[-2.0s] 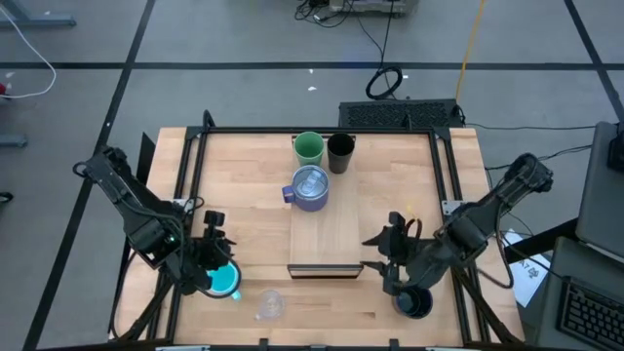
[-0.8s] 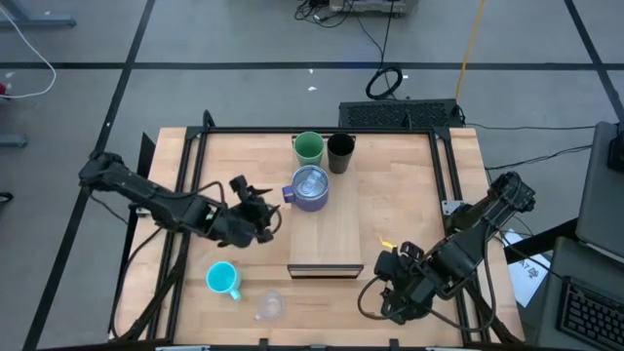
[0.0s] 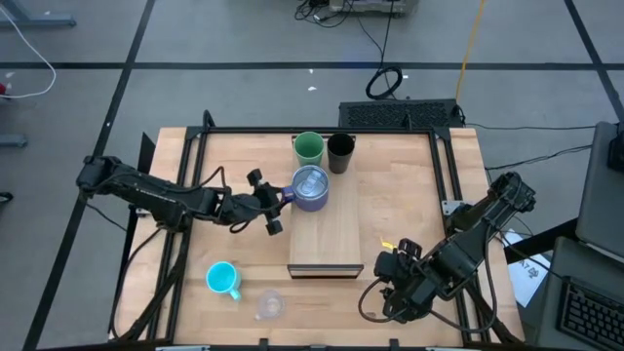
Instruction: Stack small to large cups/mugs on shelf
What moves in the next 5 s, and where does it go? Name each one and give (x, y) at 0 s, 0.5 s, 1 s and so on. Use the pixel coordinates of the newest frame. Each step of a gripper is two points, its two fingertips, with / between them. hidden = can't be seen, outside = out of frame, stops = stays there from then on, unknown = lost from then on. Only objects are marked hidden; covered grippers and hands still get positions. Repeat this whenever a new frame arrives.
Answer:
purple lidded mug: (308, 188) (302, 207) (296, 214) (296, 208) (296, 202) (297, 199) (302, 195) (305, 194) (308, 197) stops
robot's left gripper: (288, 189)/(291, 198) (288, 192)/(290, 198) (289, 191)/(289, 192) (289, 187)/(289, 187) (284, 178)/(285, 178) (284, 178)/(284, 179) (287, 175)/(287, 176) (286, 174)/(291, 177) (289, 179)/(297, 187) (289, 186)/(296, 195) (282, 195)/(287, 206)
robot's right gripper: (381, 292)/(385, 276) (380, 291)/(384, 275) (379, 292)/(383, 276) (372, 284)/(377, 269) (361, 263)/(368, 248) (349, 250)/(355, 235) (350, 245)/(356, 230) (349, 246)/(355, 231) (349, 246)/(355, 231) (345, 248)/(352, 233) (323, 243)/(329, 228)

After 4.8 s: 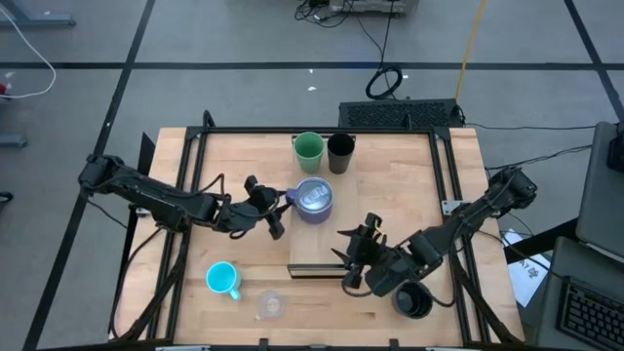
robot's left gripper: (287, 192)/(292, 202) (275, 195)/(279, 206) (265, 199)/(269, 210) (266, 200)/(269, 212) (266, 200)/(269, 212) (266, 200)/(269, 212) (266, 200)/(269, 212) (266, 200)/(269, 212) (265, 202)/(268, 214) (266, 205)/(269, 216) (267, 209)/(270, 221)
robot's right gripper: (332, 247)/(337, 232) (314, 238)/(317, 226) (313, 222)/(315, 216) (319, 226)/(321, 220) (335, 200)/(337, 195) (333, 190)/(336, 186) (330, 191)/(333, 187) (328, 193)/(331, 188) (341, 209)/(344, 203) (356, 240)/(358, 235) (360, 277)/(362, 272)

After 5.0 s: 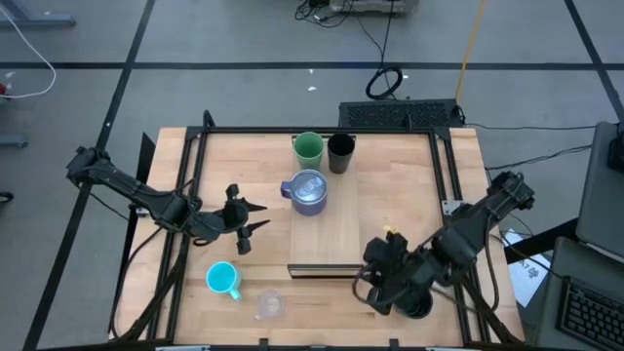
dark blue mug: (412, 298) hidden hidden hidden hidden hidden hidden (411, 294) (411, 293) (410, 291) (410, 286)
robot's left gripper: (267, 209)/(270, 221) (268, 216)/(269, 228) (266, 223)/(267, 235) stops
robot's right gripper: (360, 277)/(362, 272) (374, 305)/(377, 300) (389, 316)/(393, 311) (393, 316)/(406, 306) (393, 313)/(406, 304) (392, 312)/(405, 303) (395, 313)/(405, 306) (400, 310)/(401, 309) (400, 307)/(401, 306) (400, 304)/(405, 300) (401, 301)/(402, 300)

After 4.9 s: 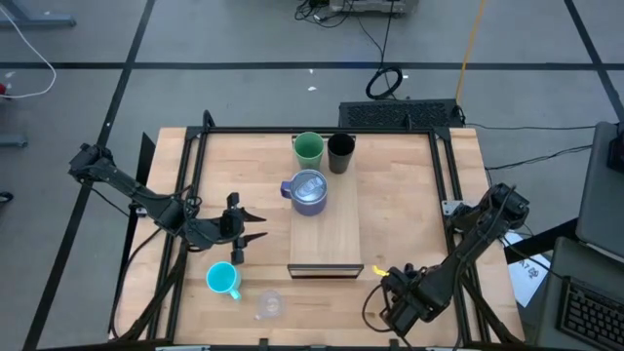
dark blue mug: (410, 289) (408, 273) (407, 261) hidden (380, 213) (359, 208) (348, 207) (352, 203) (356, 201) (353, 201) (350, 200)
robot's right gripper: (402, 303)/(402, 302) (408, 291)/(408, 290) (402, 266)/(403, 266) (394, 240)/(395, 239) (381, 225)/(382, 224) (363, 218)/(364, 217) (349, 217)/(350, 217) (357, 220)/(357, 219) (365, 217)/(365, 216) (356, 220)/(356, 220) (351, 214)/(352, 212)

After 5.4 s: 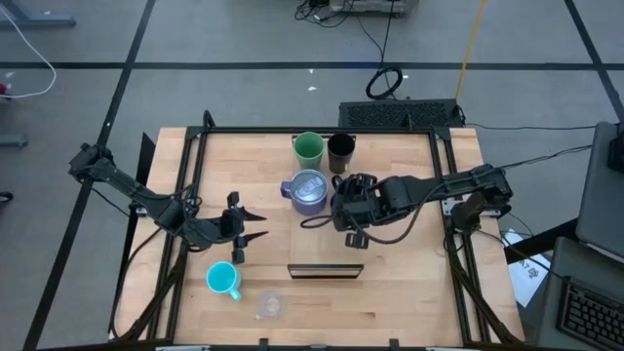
robot's left gripper: (267, 220)/(268, 232) (267, 220)/(268, 232) (267, 220)/(268, 232) (267, 220)/(268, 232) (267, 220)/(268, 232) (267, 220)/(268, 232) (267, 220)/(268, 232) (267, 220)/(268, 232) (267, 220)/(268, 232) (267, 221)/(268, 233) (263, 234)/(263, 247)
robot's right gripper: (348, 213)/(349, 211) (344, 213)/(345, 209) (339, 212)/(340, 203) (354, 218)/(356, 209) (368, 228)/(372, 219) (360, 222)/(364, 214) (354, 214)/(358, 207) (352, 211)/(356, 203) (349, 218)/(353, 210) (354, 243)/(357, 234) (357, 264)/(359, 254)

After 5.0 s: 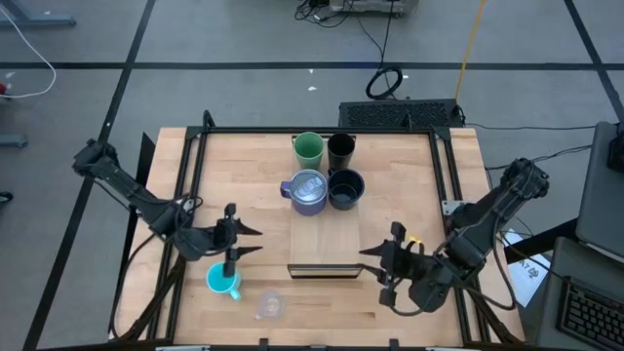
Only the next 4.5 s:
turquoise mug: (224, 280) (224, 280) (224, 280) (224, 280) (224, 280) (224, 280) (226, 279) (232, 277) (237, 272) (244, 269)
robot's left gripper: (263, 234)/(263, 247) (264, 247)/(263, 260) (249, 258)/(247, 271) (221, 276)/(218, 289) (219, 283)/(213, 300) (218, 286)/(216, 292) (222, 285)/(219, 292) (225, 288)/(224, 289) (225, 285)/(225, 285) (231, 280)/(231, 280)
robot's right gripper: (357, 264)/(359, 254) (348, 264)/(350, 254) (346, 254)/(348, 245) stops

